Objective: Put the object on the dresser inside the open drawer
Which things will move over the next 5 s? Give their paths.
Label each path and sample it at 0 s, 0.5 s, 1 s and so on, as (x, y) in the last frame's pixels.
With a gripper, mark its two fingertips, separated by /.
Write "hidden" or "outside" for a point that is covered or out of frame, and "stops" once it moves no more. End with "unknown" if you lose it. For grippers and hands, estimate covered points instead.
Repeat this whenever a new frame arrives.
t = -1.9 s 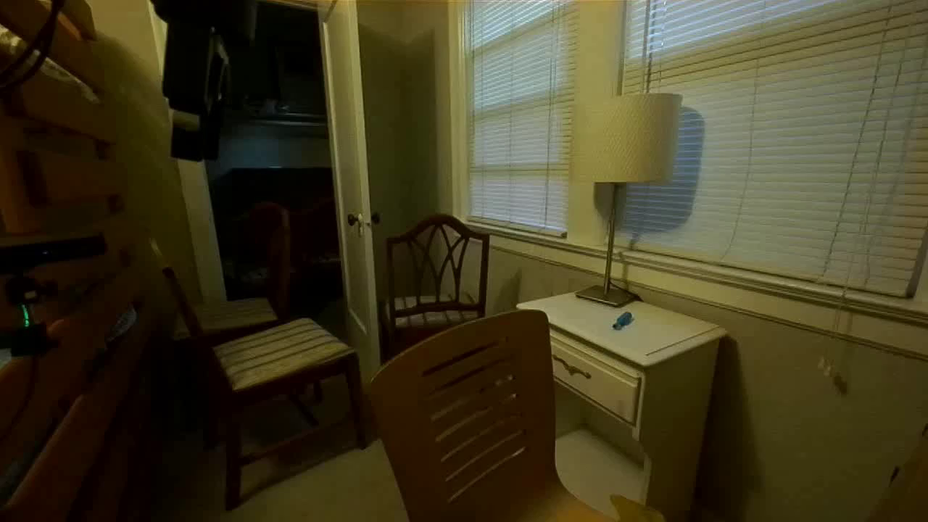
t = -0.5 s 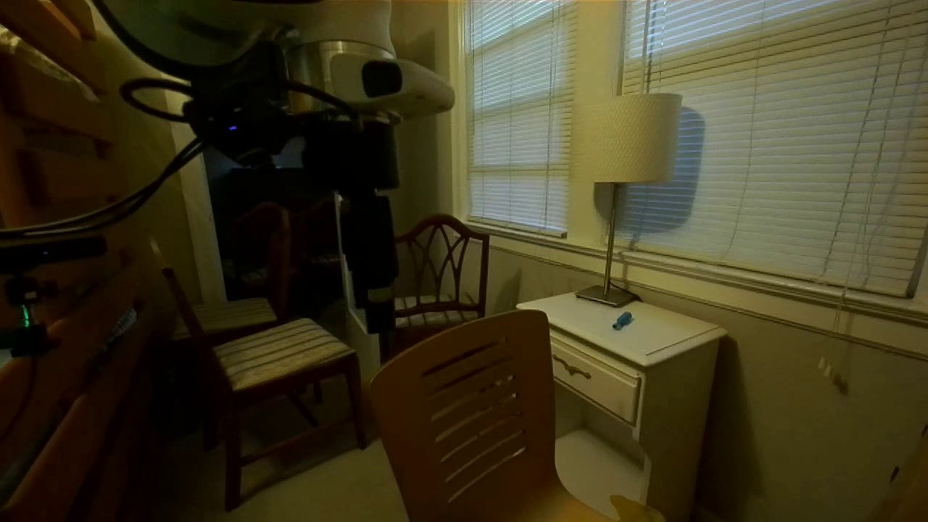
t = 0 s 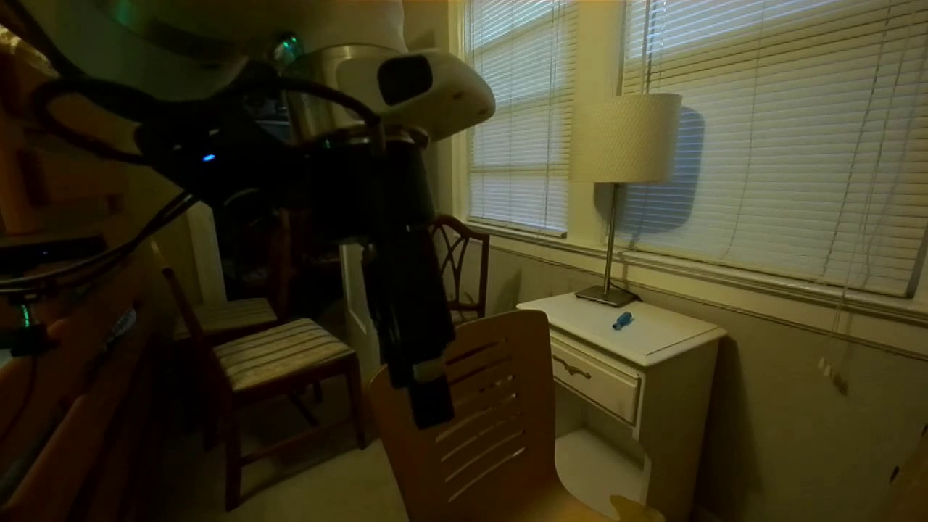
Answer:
gripper: (440, 421)/(413, 387) (454, 435)/(425, 397) (524, 485)/(489, 446) outside outside outside outside outside outside outside outside

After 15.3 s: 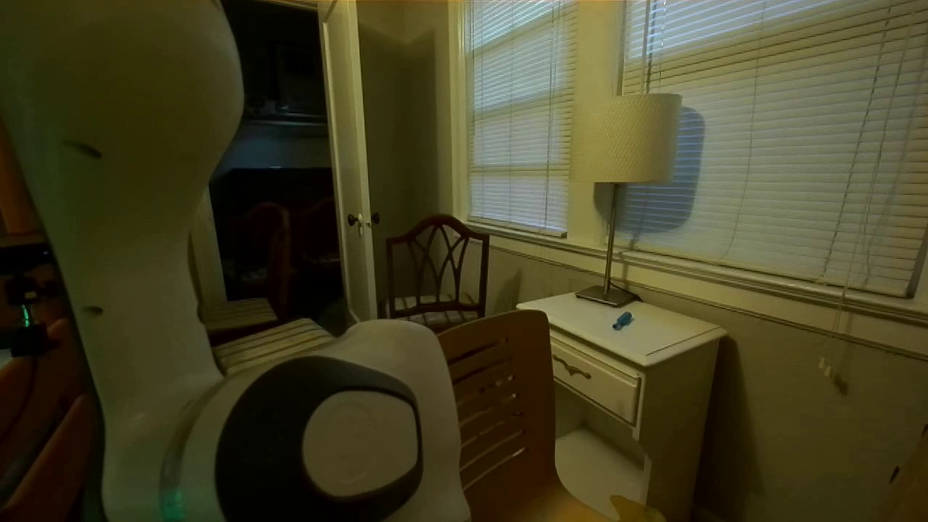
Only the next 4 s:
gripper: outside outside outside outside outside outside/(405, 513) outside/(389, 451) (394, 481)/(383, 414) (394, 474)/(383, 408)

